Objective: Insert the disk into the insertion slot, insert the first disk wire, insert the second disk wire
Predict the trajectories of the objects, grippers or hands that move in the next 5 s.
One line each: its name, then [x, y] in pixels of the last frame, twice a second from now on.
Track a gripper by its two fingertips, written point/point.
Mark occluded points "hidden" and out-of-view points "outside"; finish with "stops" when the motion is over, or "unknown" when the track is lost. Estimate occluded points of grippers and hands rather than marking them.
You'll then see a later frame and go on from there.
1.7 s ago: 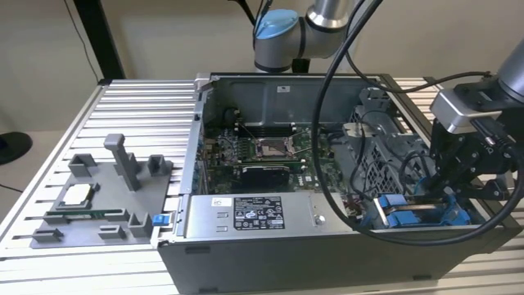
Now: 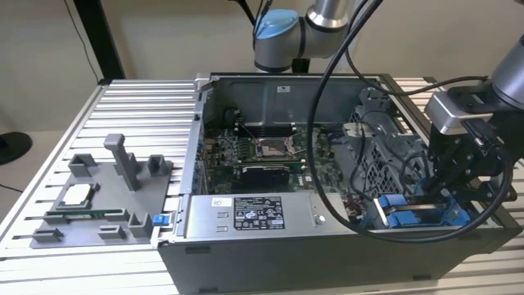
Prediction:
gripper: [432, 192]/[432, 192] [431, 193]/[431, 193] [430, 194]/[430, 194] [432, 191]/[432, 191] [438, 184]/[438, 184] [446, 174]/[446, 174] [450, 169]/[450, 169] [439, 140]/[477, 191] [446, 139]/[485, 190] [453, 140]/[493, 191] [458, 142]/[499, 192]

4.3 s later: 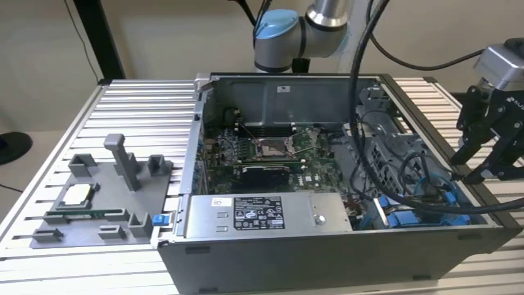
gripper: [450, 140]/[490, 190] [457, 141]/[497, 192] [457, 143]/[498, 193] [455, 144]/[496, 194] [453, 147]/[492, 197] [455, 159]/[479, 189] [461, 175]/[461, 175] [460, 174]/[460, 174] [460, 172]/[460, 172] [459, 168]/[459, 168] [455, 165]/[455, 165]

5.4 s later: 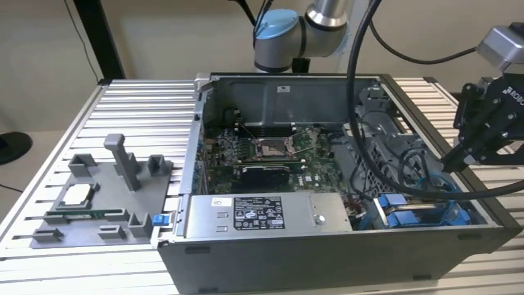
blue SATA data cable: [431, 172] [427, 171] [423, 170] [419, 170] [418, 171] stops
gripper: [451, 163]/[451, 163] [445, 161]/[445, 161] [438, 161]/[438, 161] [432, 161]/[432, 161] [430, 165]/[430, 165] [429, 168]/[429, 168] [428, 171]/[428, 171] stops

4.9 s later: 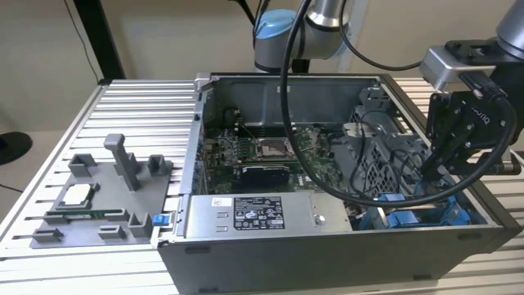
gripper: [429, 172]/[429, 172] [429, 172]/[429, 172] [429, 174]/[429, 174] [426, 177]/[426, 177] [424, 179]/[424, 179] [423, 181]/[423, 181] stops

